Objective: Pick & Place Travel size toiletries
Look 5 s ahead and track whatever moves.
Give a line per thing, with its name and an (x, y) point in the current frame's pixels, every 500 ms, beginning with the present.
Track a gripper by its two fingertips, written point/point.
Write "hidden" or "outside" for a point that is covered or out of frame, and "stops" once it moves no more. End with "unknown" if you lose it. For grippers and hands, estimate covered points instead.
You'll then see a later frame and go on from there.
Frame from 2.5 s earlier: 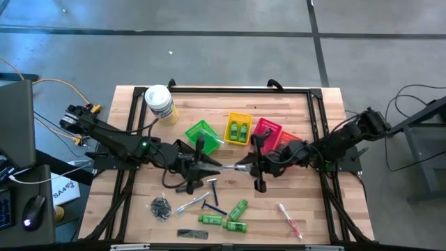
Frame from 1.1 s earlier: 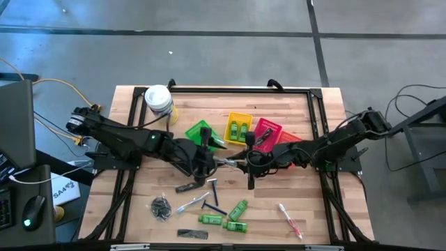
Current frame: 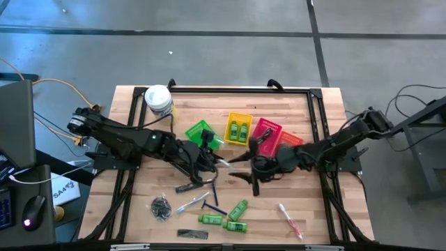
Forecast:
wrapped white toothbrush: (218, 160) (191, 149) (161, 142) (156, 143) (158, 143) (161, 144) (177, 142) (196, 140) (208, 139) stops
robot's left gripper: (223, 158)/(223, 159) (198, 146)/(198, 147) (172, 142)/(172, 143) (169, 144)/(169, 145) (169, 146)/(169, 146) (174, 143)/(174, 144) (200, 136)/(200, 137) (212, 137)/(212, 138) (214, 142)/(214, 143) stops
robot's right gripper: (229, 172)/(228, 162) (251, 170)/(251, 157) (272, 158)/(272, 158) (277, 159)/(277, 159) stops

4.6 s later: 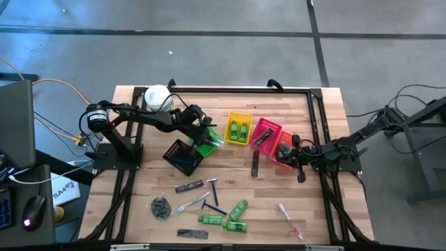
robot's left gripper: (215, 144)/(213, 146) (217, 142)/(215, 146) (214, 132)/(211, 142) (192, 132)/(192, 134) (181, 148)/(181, 148) (184, 150)/(184, 150) (184, 150)/(184, 150) (184, 151)/(184, 151) (184, 152)/(184, 152) (183, 156)/(183, 156) (183, 158)/(183, 158)

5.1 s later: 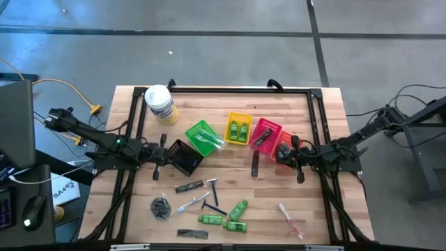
robot's left gripper: (182, 161)/(182, 161) (179, 168)/(179, 168) (179, 168)/(179, 168) (182, 156)/(182, 156) (184, 158)/(184, 158) (183, 154)/(183, 154) (184, 150)/(184, 150) (186, 153)/(186, 153) (188, 157)/(188, 157) (185, 160)/(185, 160) (204, 179)/(203, 182)
robot's right gripper: (275, 161)/(275, 161) (275, 161)/(275, 161) (275, 161)/(275, 161) (275, 157)/(275, 157) (275, 158)/(275, 158) (275, 160)/(275, 160) (274, 157)/(274, 157) (272, 155)/(272, 155) stops

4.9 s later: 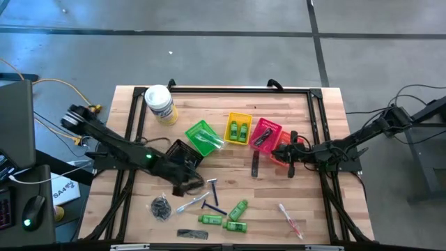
blue disposable razor: (214, 192) hidden hidden hidden (210, 178) (196, 166) (189, 156) stops
robot's left gripper: (198, 174)/(198, 175) (220, 194)/(215, 200) (219, 196)/(214, 201) (219, 196)/(219, 197) (222, 187)/(221, 188) (197, 170)/(196, 171) (196, 157)/(196, 158) (194, 158)/(194, 159) (192, 157)/(192, 158) stops

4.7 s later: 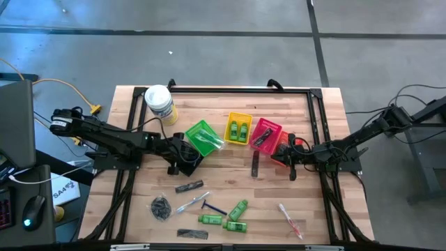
robot's left gripper: (190, 157)/(190, 158) (190, 157)/(190, 159) (191, 151)/(190, 158) (187, 142)/(187, 142) (178, 144)/(178, 144) (180, 149)/(180, 149) stops

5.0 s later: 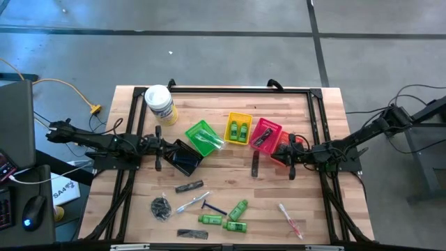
robot's right gripper: (270, 156)/(270, 156) (270, 156)/(270, 156) (270, 161)/(270, 160) (259, 165)/(259, 165) (256, 171)/(256, 171) (250, 172)/(250, 172) (239, 179)/(241, 173) (238, 175)/(245, 167) (240, 174)/(248, 167) stops

